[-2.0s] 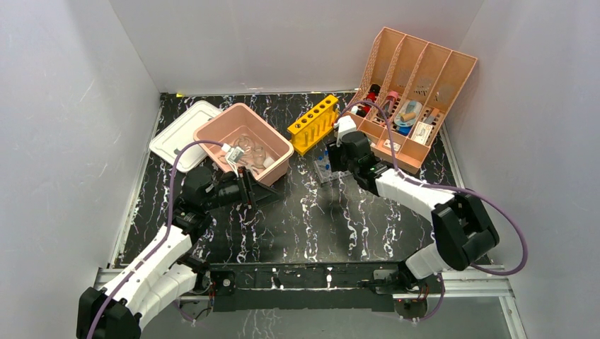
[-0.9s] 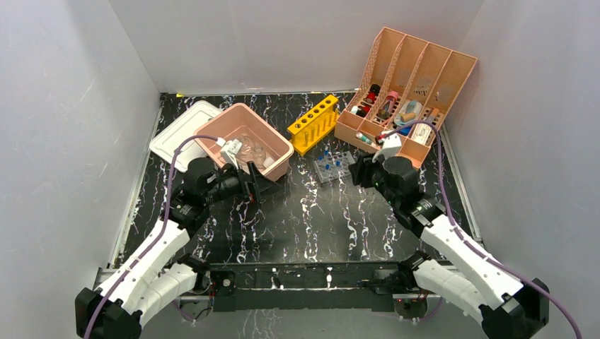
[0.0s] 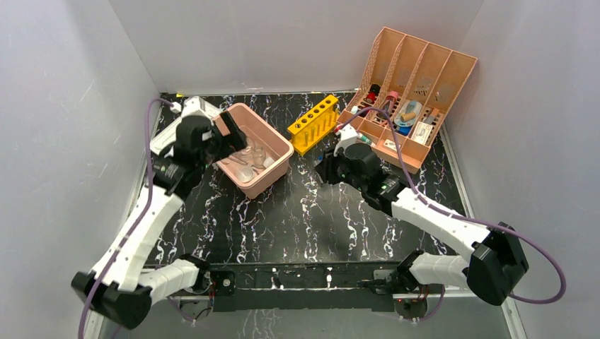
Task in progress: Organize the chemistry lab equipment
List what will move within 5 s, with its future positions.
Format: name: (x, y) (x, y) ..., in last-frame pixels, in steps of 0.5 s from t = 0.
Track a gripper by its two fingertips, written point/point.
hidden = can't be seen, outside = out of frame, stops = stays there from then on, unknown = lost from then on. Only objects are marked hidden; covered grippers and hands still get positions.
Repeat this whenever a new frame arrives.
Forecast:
white plastic lid: (191, 136) (191, 136) (191, 136) (192, 135) (190, 132) (183, 122) (178, 95) (187, 67) (222, 83) (242, 106) (250, 111)
robot's left gripper: (216, 146)/(244, 134) (155, 161)/(168, 135) (164, 188)/(172, 166) (168, 187)/(177, 168) (173, 172)/(174, 170) (164, 149)/(165, 147) (158, 119)/(159, 117) (164, 107)/(165, 105) (196, 134)/(197, 133) (205, 143)/(206, 141) (210, 146)/(211, 144)
robot's right gripper: (316, 167)/(321, 165) (312, 175)/(319, 172) (315, 186)/(322, 183) (317, 189)/(324, 187) (317, 189)/(323, 187) (316, 191)/(322, 189) (315, 192)/(321, 190) (301, 166)/(308, 162) (294, 125)/(307, 119) (296, 113)/(309, 109) (296, 107)/(306, 106)

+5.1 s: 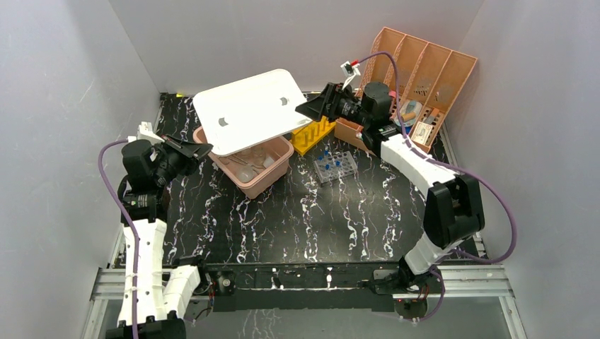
white plastic lid: (252, 112) (255, 109) (267, 111) (264, 127) (260, 138) (256, 143) (251, 142) (250, 134) (236, 124) (218, 112) (221, 115)
robot's left gripper: (210, 146)/(211, 144) (211, 149)/(212, 147) (199, 159)/(213, 141) (217, 147)/(219, 122) (227, 143)/(221, 117) (231, 145)/(225, 125) (230, 140)/(229, 136) (225, 130)/(224, 126) (215, 129)/(214, 126) (202, 123)/(201, 121) (206, 124)/(204, 122)
robot's right gripper: (297, 107)/(307, 106) (298, 107)/(299, 107) (308, 111)/(310, 110) (293, 147)/(294, 143) (289, 150)/(291, 147) (264, 165)/(265, 163) (266, 167)/(270, 158) (326, 153)/(348, 141) (283, 151)/(299, 143) (281, 138)/(288, 141) (266, 136)/(270, 140)

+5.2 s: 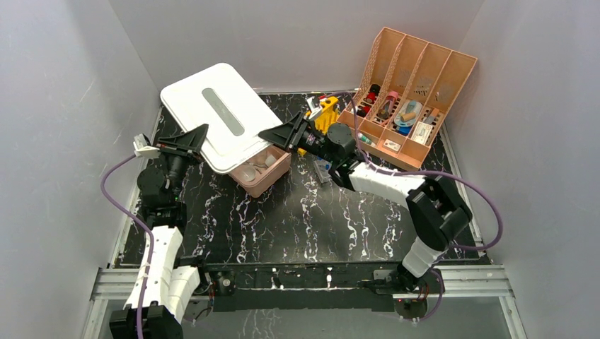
white plastic lid: (222, 117) (246, 117) (257, 130) (247, 140) (245, 139) (246, 131) (241, 138) stops
robot's left gripper: (207, 126)/(206, 124) (218, 143)/(217, 132) (209, 146)/(220, 134) (209, 149)/(221, 138) (209, 151)/(222, 139) (208, 152)/(222, 141) stops
robot's right gripper: (259, 134)/(261, 136) (278, 126)/(278, 127) (293, 131)/(293, 133) (283, 141)/(283, 143) (279, 142)/(279, 144) (278, 138)/(278, 140) (274, 141)/(274, 143) (279, 140)/(281, 143) (293, 144)/(297, 147) (292, 143)/(292, 143) (250, 157)/(250, 157)

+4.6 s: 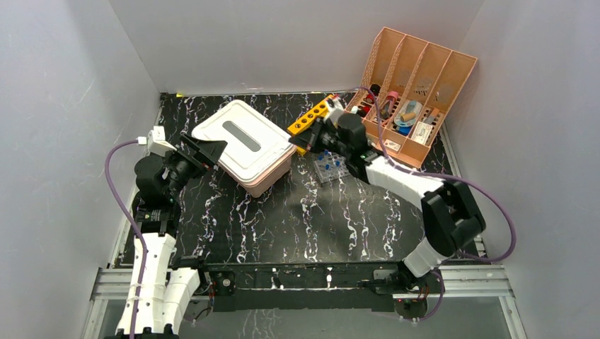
white plastic lid: (243, 140) (243, 141) (243, 142) (243, 142) (243, 142) (243, 142) (241, 141) (235, 137) (228, 133) (223, 129) (223, 129)
pink plastic bin: (244, 150) (244, 150) (244, 150) (244, 150) (244, 150) (244, 150) (241, 149) (235, 145) (229, 141) (224, 139) (224, 139)
robot's left gripper: (212, 152)/(225, 141) (211, 155)/(225, 144) (211, 155)/(225, 144) (213, 156)/(226, 144) (215, 157)/(228, 143) (217, 136)/(230, 121) (225, 134)/(236, 120) (220, 140)/(231, 125) (217, 142)/(228, 126) (218, 143)/(231, 127) (209, 140)/(229, 128)
robot's right gripper: (289, 140)/(289, 140) (251, 156)/(251, 156) (267, 158)/(267, 158) (269, 161)/(269, 161) (258, 157)/(258, 157) (264, 156)/(264, 156) (287, 151)/(287, 151) (291, 165)/(291, 165) (268, 148)/(268, 148) (270, 144)/(270, 143) (321, 146)/(340, 140)

